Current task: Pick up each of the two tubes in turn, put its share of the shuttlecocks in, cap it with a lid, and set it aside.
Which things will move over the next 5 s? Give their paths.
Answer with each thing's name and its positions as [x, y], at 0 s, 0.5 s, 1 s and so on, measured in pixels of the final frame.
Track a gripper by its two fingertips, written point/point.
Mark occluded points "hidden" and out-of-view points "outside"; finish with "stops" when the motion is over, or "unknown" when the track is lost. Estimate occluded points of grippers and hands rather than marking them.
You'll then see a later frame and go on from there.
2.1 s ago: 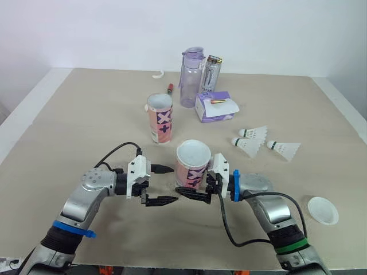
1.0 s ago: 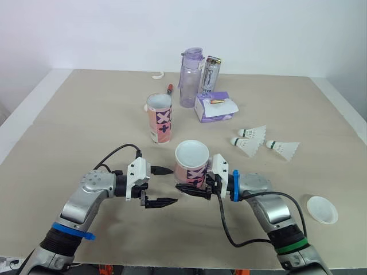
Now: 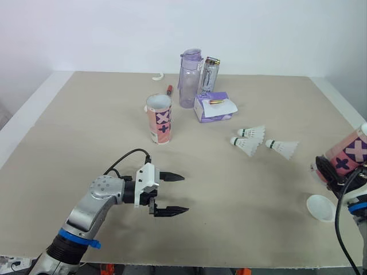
pink tube with white lid: [346, 155] [356, 158] [365, 168] [364, 173] [362, 174] stops
left gripper: [185, 179]/[189, 209] [186, 177]/[190, 207] [186, 176]/[192, 206] [187, 175]/[193, 205] [188, 175]/[192, 205] [188, 174]/[191, 204] [177, 167]/[183, 192] [151, 149]/[165, 165] [143, 137]/[159, 149] [150, 128]/[164, 141] [154, 122]/[168, 136]
right gripper: [331, 147]/[317, 157] [344, 148]/[331, 158] [361, 158]/[348, 167] [357, 160]/[338, 172] [362, 168]/[338, 183] [349, 172]/[322, 190] [270, 162]/[252, 180] [232, 147]/[220, 169] [215, 139]/[206, 161] stops

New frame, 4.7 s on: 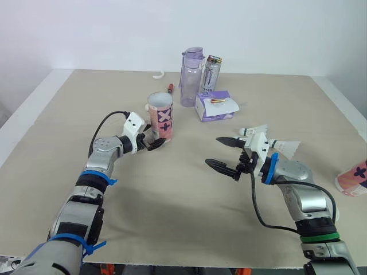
pink tube without lid: [161, 119] [161, 117] [161, 115] [163, 116] [165, 118] [169, 131] [177, 158] [185, 168] [190, 170] [192, 170] [194, 169]
left gripper: [153, 124]/[166, 139] [155, 121]/[169, 135] [158, 118]/[171, 131] [160, 118]/[174, 132] [162, 118]/[176, 132] [166, 132]/[176, 147] [174, 159]/[174, 179] [177, 170]/[175, 188] [180, 170]/[178, 188] [182, 170]/[181, 188] [183, 170]/[182, 187]
right gripper: [216, 139]/[205, 161] [216, 141]/[204, 163] [217, 142]/[204, 164] [219, 143]/[206, 164] [221, 144]/[208, 165] [217, 144]/[204, 168] [211, 162]/[204, 192] [214, 168]/[208, 197] [243, 146]/[228, 166] [263, 144]/[243, 150] [259, 147]/[237, 150]

